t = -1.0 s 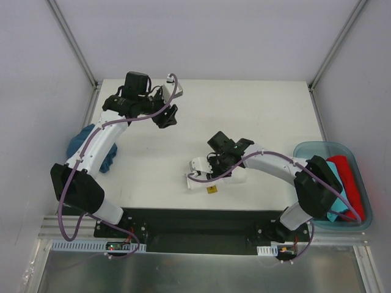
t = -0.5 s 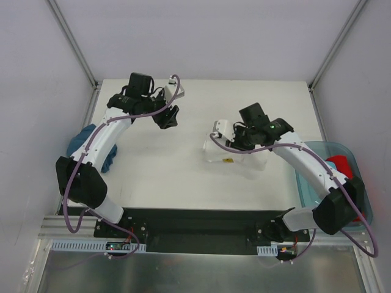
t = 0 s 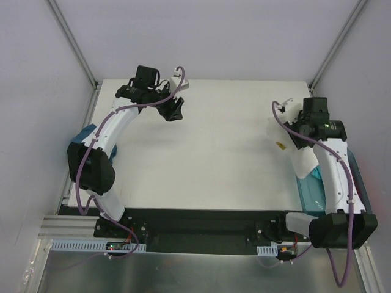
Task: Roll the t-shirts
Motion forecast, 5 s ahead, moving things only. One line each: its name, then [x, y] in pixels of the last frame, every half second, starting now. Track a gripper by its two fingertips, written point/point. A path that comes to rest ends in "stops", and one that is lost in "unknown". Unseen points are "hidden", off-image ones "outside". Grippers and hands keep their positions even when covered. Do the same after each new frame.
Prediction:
rolled white t-shirt: [292, 147] [304, 167] [312, 182] [318, 181] [323, 183] [316, 187] [308, 186] [303, 183] [300, 181] stops
translucent blue plastic bin: [333, 186] [333, 186] [333, 186] [333, 186] [333, 186] [333, 186] [330, 186] [325, 185] [322, 184] stops
rolled turquoise t-shirt: [327, 190] hidden hidden hidden [332, 190] [332, 190] [329, 190] [324, 189] [320, 189] stops
rolled red t-shirt: hidden hidden [348, 187] [348, 187] [348, 187] [348, 187] [345, 186] [340, 186] [336, 186] stops
robot's left gripper: [177, 108]/[183, 117] [181, 108]/[186, 117] [181, 112]/[186, 120] [181, 110]/[187, 118] [182, 106]/[188, 115] [182, 110]/[187, 118] [182, 110]/[187, 118] [181, 110]/[187, 118] [177, 110]/[183, 119] [173, 112]/[179, 121] [171, 113]/[178, 123]
robot's right gripper: [297, 142]/[304, 139] [330, 167]/[337, 165] [320, 183]/[327, 181] [320, 185]/[326, 183] [333, 170]/[339, 167] [317, 189]/[321, 185] [307, 188]/[312, 187] [297, 186]/[302, 185] [290, 162]/[308, 161] [305, 159]/[306, 159] [302, 163]/[302, 163]

